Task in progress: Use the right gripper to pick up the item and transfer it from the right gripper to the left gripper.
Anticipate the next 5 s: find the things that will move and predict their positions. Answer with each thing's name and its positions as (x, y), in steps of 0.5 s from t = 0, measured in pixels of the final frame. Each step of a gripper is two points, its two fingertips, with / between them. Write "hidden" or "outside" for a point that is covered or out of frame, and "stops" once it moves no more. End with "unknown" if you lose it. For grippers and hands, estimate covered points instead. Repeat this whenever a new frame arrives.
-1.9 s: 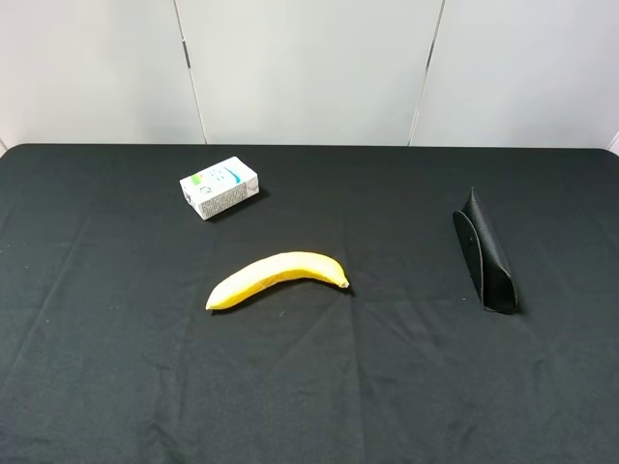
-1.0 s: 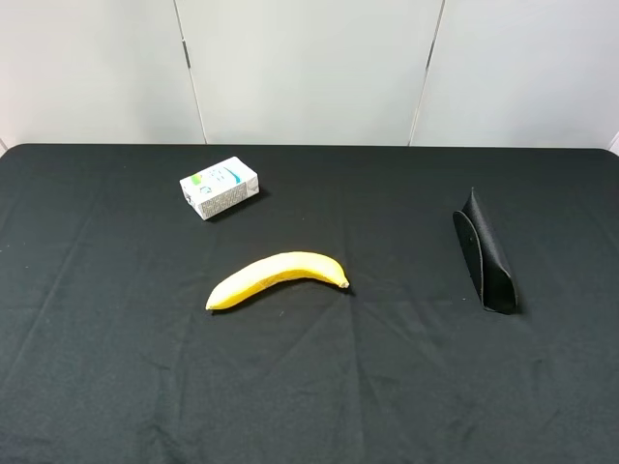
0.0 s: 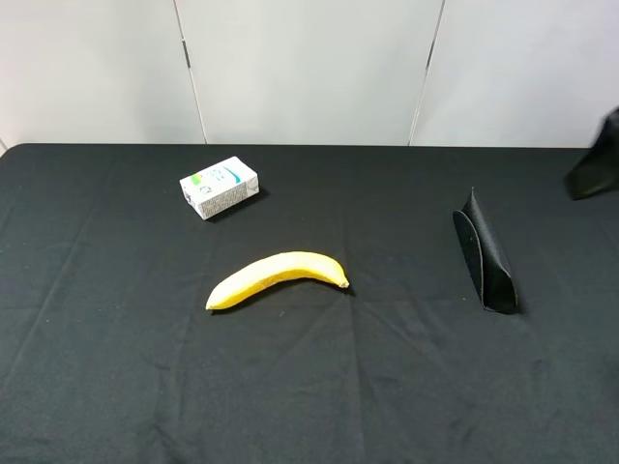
black leather glasses case: (486, 254) (486, 254) (486, 254) (486, 254) (486, 254) (486, 253) (486, 251) (491, 236) (501, 203) (486, 178) (416, 202)
right gripper: (571, 191)/(617, 174) (509, 227)/(593, 208) (483, 252)/(557, 233) (462, 277)/(528, 257) (458, 297)/(520, 274) (462, 299)/(517, 279) (479, 294)/(510, 283) (491, 277)/(513, 271) (501, 247)/(523, 239) (492, 227)/(514, 218) (435, 256)/(455, 241)

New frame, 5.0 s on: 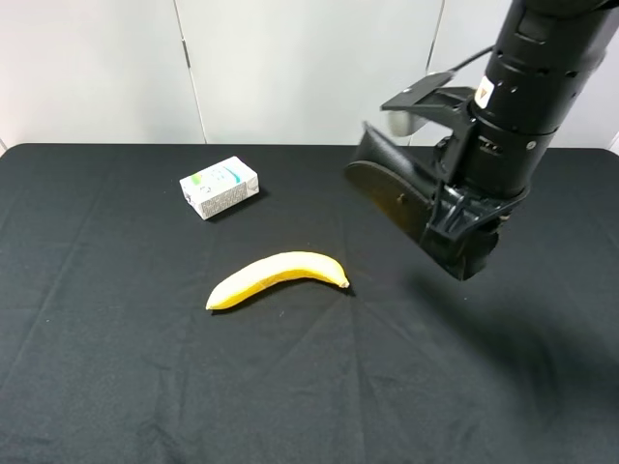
black leather glasses case: (418, 201) (395, 213) (377, 221) (361, 227) (347, 230) (333, 233) (319, 230) (305, 226) (294, 219) (287, 212) (287, 212)
left gripper: outside outside outside outside outside (272, 248)/(230, 159) (276, 246)/(246, 179) (282, 242)/(264, 202) (284, 238)/(274, 212) (283, 233)/(274, 209) (283, 232)/(273, 208)
right gripper: (436, 255)/(457, 241) (426, 261)/(442, 243) (426, 270)/(436, 249) (423, 278)/(429, 254) (413, 283)/(421, 258) (404, 288)/(412, 262) (391, 288)/(399, 262) (378, 288)/(385, 261) (359, 294)/(360, 229) (345, 301)/(338, 183) (368, 283)/(362, 173)

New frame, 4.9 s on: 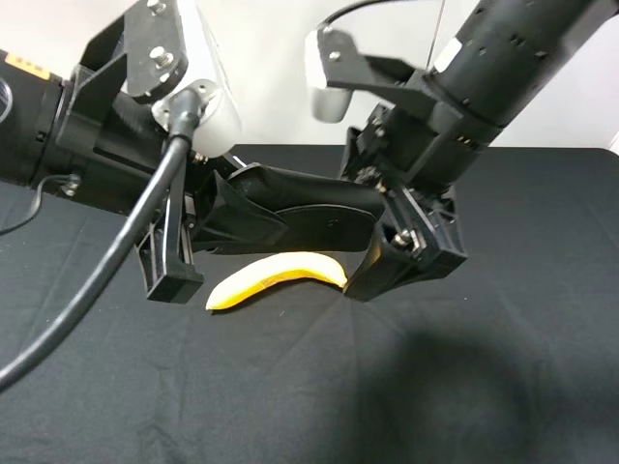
black leather glasses case: (287, 212) (287, 212) (287, 212) (287, 212) (287, 212) (287, 212) (287, 212) (287, 212) (287, 212) (288, 174) (306, 129)
left gripper: (283, 233)/(274, 209) (282, 227)/(273, 205) (281, 227)/(273, 205) (281, 227)/(273, 205) (281, 227)/(273, 205) (281, 227)/(273, 205) (281, 227)/(273, 205) (281, 227)/(273, 205) (281, 227)/(273, 205) (287, 185)/(277, 164) (311, 137)/(298, 120)
right gripper: (355, 295)/(348, 181) (409, 244)/(407, 147) (475, 217)/(503, 123) (513, 202)/(558, 109) outside outside (593, 382)/(617, 309) (593, 381)/(617, 307) outside outside outside

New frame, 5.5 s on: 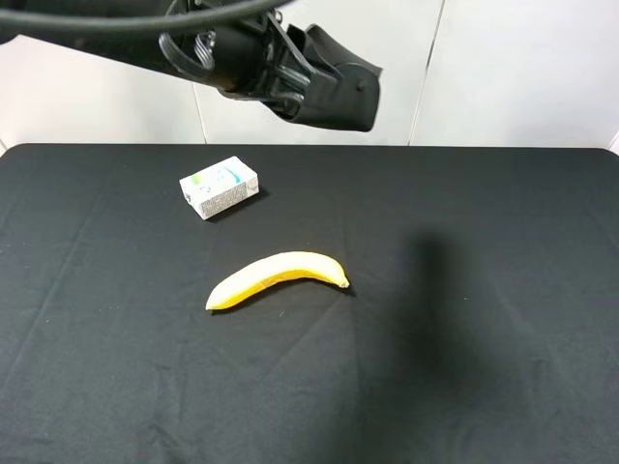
black leather glasses case: (325, 83) (287, 88) (256, 106) (188, 133) (112, 170) (66, 198) (52, 195) (69, 210) (85, 240) (110, 269) (128, 288)
left gripper: (337, 88)/(321, 74) (296, 89)/(281, 79) (262, 106)/(248, 96) (190, 130)/(177, 120) (111, 168)/(100, 158) (76, 198)/(63, 190) (68, 200)/(55, 192) (93, 219)/(78, 208) (112, 240)/(90, 222) (123, 239)/(82, 212) (141, 225)/(93, 196)

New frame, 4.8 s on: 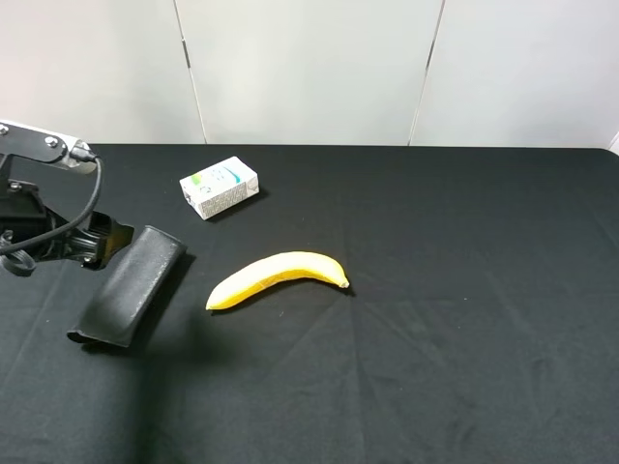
left gripper: (130, 236)/(75, 207) (157, 206)/(118, 176) (155, 109)/(109, 65) (99, 39)/(48, 0) outside outside outside outside outside outside outside

